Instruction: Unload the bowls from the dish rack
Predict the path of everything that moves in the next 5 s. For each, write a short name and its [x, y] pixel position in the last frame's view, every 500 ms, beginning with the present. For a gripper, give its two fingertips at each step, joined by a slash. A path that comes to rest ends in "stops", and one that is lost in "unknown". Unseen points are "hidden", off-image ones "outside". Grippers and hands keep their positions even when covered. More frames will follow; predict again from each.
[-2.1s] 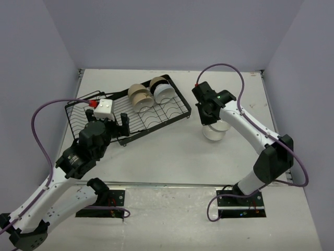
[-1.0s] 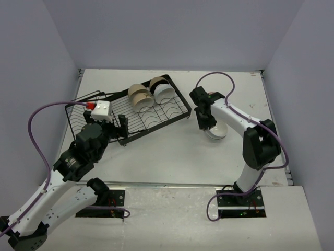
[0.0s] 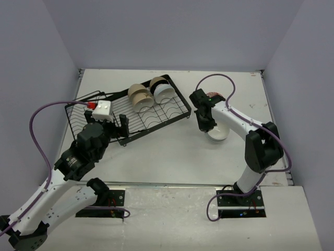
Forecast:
robot's left gripper: [106, 116]/[128, 119] [112, 116]/[133, 120] [131, 98]/[148, 107] [136, 93]/[146, 104] [139, 96]/[150, 102] [141, 100]/[158, 92] [142, 113]/[146, 98] [142, 105]/[144, 93] [145, 98]/[146, 93] [146, 95]/[146, 95] [146, 96]/[147, 96]
robot's right gripper: [206, 131]/[207, 131] [204, 131]/[211, 130] [207, 119]/[227, 119] [207, 125]/[227, 124] [207, 124]/[226, 123] [206, 125]/[225, 123] [205, 126]/[223, 123] [204, 127]/[222, 124] stops

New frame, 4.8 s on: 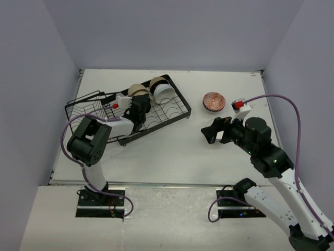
tan bowl: [142, 101] [143, 100] [143, 100] [145, 100] [147, 104] [151, 105] [155, 105] [158, 104] [169, 111] [181, 129] [185, 141]
robot's left gripper: [146, 96]/[147, 95] [147, 97]/[147, 96] [148, 97]/[148, 96] [149, 95]/[149, 95] [149, 101]/[149, 101] [154, 100]/[154, 100] [156, 99]/[156, 99] [162, 99]/[162, 99] [174, 108]/[174, 108] [188, 131]/[188, 131] [193, 146]/[193, 146]

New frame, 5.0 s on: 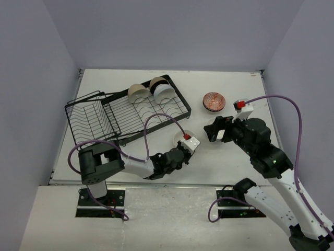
robot's left gripper: [193, 146]/[193, 146] [186, 138]/[196, 146] [128, 96]/[145, 84] [139, 102]/[143, 85] [135, 97]/[136, 82] [135, 88]/[135, 84] [138, 85]/[138, 85] [137, 87]/[138, 87] [138, 88]/[138, 88] [140, 89]/[140, 89] [142, 73]/[142, 73]

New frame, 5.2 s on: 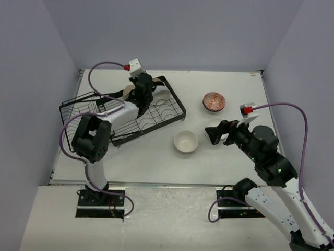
robot's left gripper: [141, 75]/[144, 74] [122, 93]/[130, 78] [133, 99]/[135, 83] [132, 93]/[132, 88] [134, 87]/[134, 86] [133, 88]/[133, 88] [135, 87]/[135, 87] [139, 88]/[140, 88] [141, 88]/[141, 88] [140, 89]/[140, 88] [135, 89]/[135, 89]

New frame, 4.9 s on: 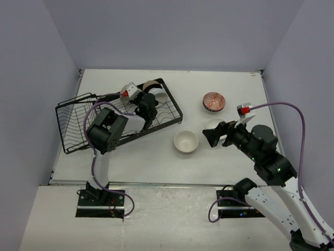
robot's left gripper: [136, 89]/[136, 89] [132, 65]/[132, 65] [117, 67]/[131, 55] [70, 99]/[85, 88] [64, 127]/[83, 119] [58, 136]/[75, 125] [60, 135]/[77, 125] [62, 134]/[80, 125] stops
robot's right gripper: [204, 130]/[220, 125] [203, 131]/[219, 125] [201, 129]/[217, 124] [163, 106]/[176, 108] [127, 86]/[138, 98] [123, 89]/[131, 101] [123, 87]/[127, 93] [123, 89]/[123, 89] [122, 88]/[122, 89] [122, 90]/[122, 90] [119, 90]/[120, 90]

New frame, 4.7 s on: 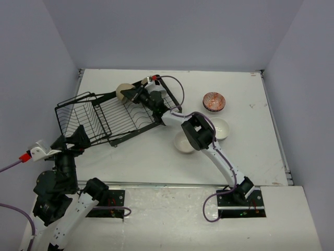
tan bowl: [126, 93] [125, 94] [122, 92] [121, 88] [159, 108] [189, 127] [193, 136] [187, 138] stops
robot's right gripper: [121, 91]/[122, 92] [120, 93]/[121, 93] [122, 97]/[122, 97] [120, 90]/[120, 90] [156, 105]/[156, 105] [185, 134]/[186, 134] [180, 138]/[181, 137] [180, 141]/[180, 141] [178, 144]/[179, 143] [176, 145]/[181, 141] [177, 144]/[179, 143]

